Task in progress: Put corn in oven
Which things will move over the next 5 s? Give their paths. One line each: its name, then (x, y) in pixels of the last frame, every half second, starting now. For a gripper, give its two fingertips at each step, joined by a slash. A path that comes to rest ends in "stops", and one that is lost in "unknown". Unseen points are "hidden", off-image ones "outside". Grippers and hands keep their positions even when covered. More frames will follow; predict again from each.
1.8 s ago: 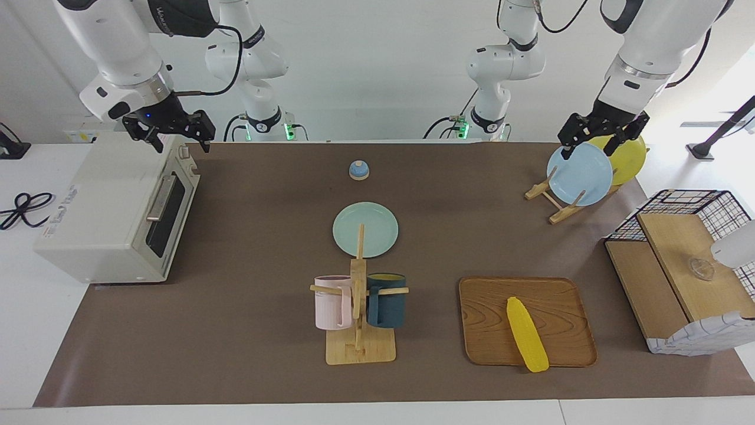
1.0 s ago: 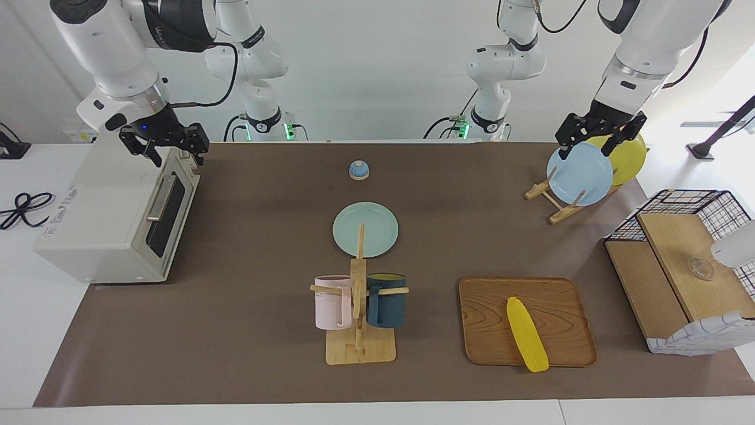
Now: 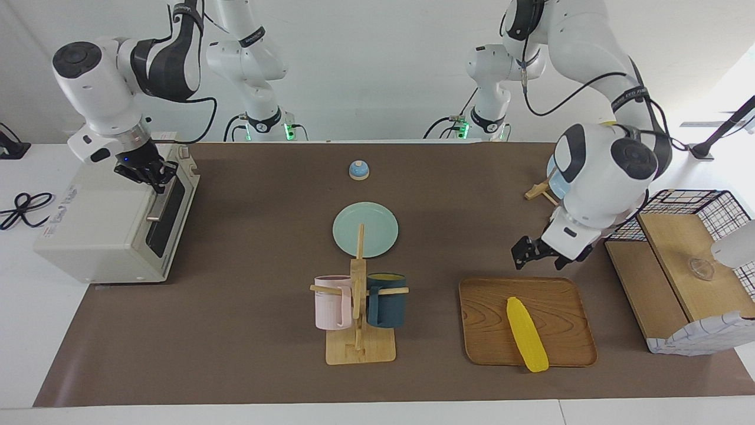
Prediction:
yellow corn cob: (527, 334) (527, 334) (527, 334) (527, 334) (526, 333) (483, 268) (418, 223) (398, 225) (379, 228) (370, 229) (370, 229)
toaster oven door with glass window: (170, 215) (170, 215) (171, 215) (184, 215) (199, 226) (203, 230) stops
robot's left gripper: (522, 266)/(558, 265) (515, 321)/(550, 320) (517, 342)/(552, 341) (520, 345)/(545, 345) (520, 344)/(540, 344) (479, 283)/(499, 282) (395, 226)/(413, 226) (364, 227)/(381, 228) (364, 235)/(381, 236) (382, 231)/(414, 231) (472, 215)/(507, 211)
robot's right gripper: (159, 190)/(160, 190) (158, 194)/(158, 194) (179, 197)/(180, 197) (214, 212)/(215, 212) (231, 225)/(231, 225) (238, 232)/(238, 232) (241, 234)/(241, 234) (268, 233)/(268, 233) (281, 227)/(294, 227) (288, 223)/(316, 221) (341, 209)/(365, 207)

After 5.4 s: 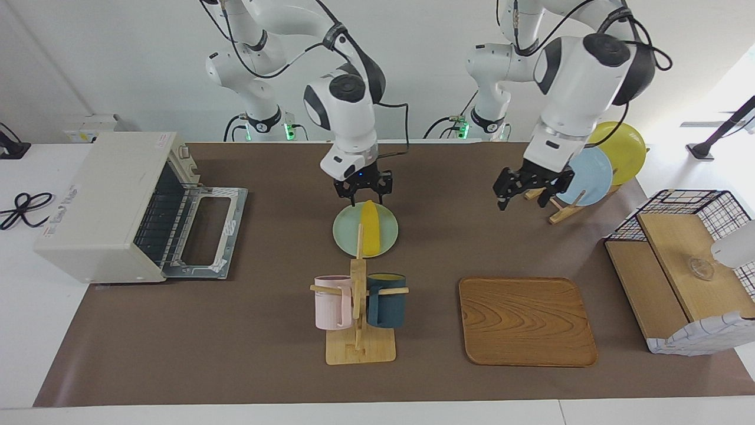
yellow corn cob: (370, 229) (366, 227) (361, 225) (341, 222) (274, 227) (221, 223) (197, 216) (179, 216) (165, 218) stops
light green plate: (365, 229) (362, 228) (359, 227) (345, 224) (278, 227) (220, 222) (195, 214) (179, 214) (167, 216) stops
robot's left gripper: (541, 189)/(579, 185) (547, 158)/(584, 154) (548, 169)/(585, 166) (547, 162)/(585, 159) stops
robot's right gripper: (387, 212)/(411, 212) (391, 225)/(404, 225) (388, 226)/(397, 226) (376, 222)/(377, 222) (315, 229)/(316, 229) (255, 219)/(256, 219) (231, 212)/(232, 212) (207, 210)/(208, 210) (197, 214)/(197, 214) (194, 214)/(201, 214) (199, 215)/(206, 215)

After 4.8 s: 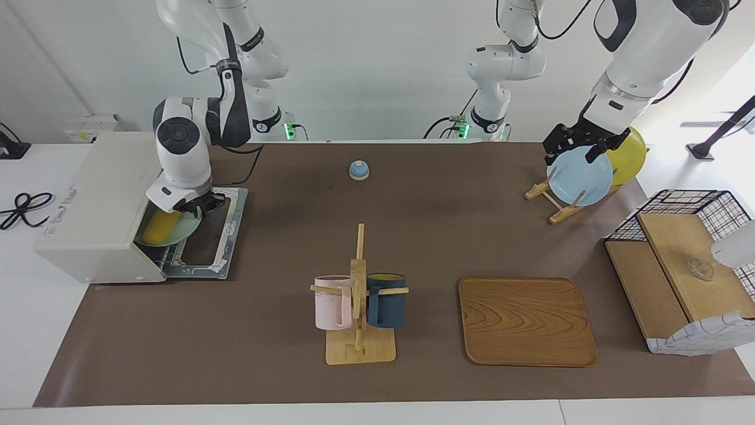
yellow corn cob: (164, 218) (166, 217) (166, 217) (166, 217) (166, 217) (163, 216) (149, 211) hidden hidden hidden hidden
light green plate: (168, 217) (170, 217) (170, 217) (170, 217) (170, 217) (167, 217) (151, 214) hidden hidden hidden hidden
toaster oven door with glass window: (205, 233) (205, 233) (205, 233) (205, 233) (205, 232) (202, 229) (187, 218) (170, 215) stops
robot's right gripper: (195, 215)/(202, 215) (215, 211)/(222, 211) (250, 214)/(250, 214) (254, 210)/(254, 210) (246, 209)/(247, 209) (244, 206)/(245, 206) (205, 188)/(206, 188) (168, 179)/(168, 179) (164, 167)/(167, 166) (165, 160)/(195, 155) (162, 158)/(204, 154)

